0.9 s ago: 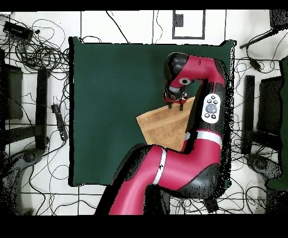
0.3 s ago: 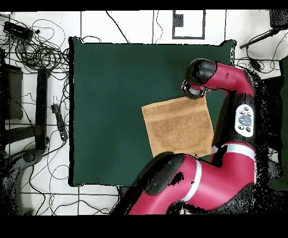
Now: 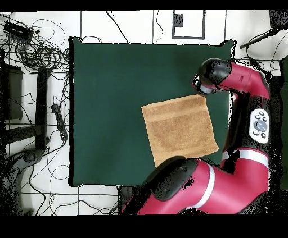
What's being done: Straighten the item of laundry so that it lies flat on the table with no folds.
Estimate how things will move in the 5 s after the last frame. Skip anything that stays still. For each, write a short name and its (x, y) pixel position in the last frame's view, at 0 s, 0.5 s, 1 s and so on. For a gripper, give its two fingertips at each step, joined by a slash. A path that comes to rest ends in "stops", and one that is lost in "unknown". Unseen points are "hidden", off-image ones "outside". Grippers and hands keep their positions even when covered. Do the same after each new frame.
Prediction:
gripper: (200, 86)/(208, 89) (205, 81)/(213, 85) (203, 76)/(211, 80) (200, 80)/(208, 83) (200, 79)/(209, 82) (201, 78)/(209, 81) (201, 78)/(209, 82) (201, 78)/(209, 82) (202, 78)/(210, 81) (202, 78)/(210, 81) (206, 75)/(215, 78)

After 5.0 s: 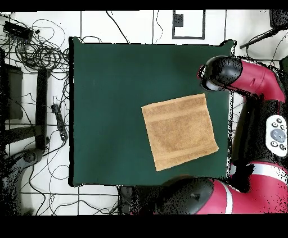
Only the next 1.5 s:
gripper: (206, 75)/(215, 78) (215, 65)/(225, 69) (218, 61)/(228, 65) (218, 61)/(228, 66)

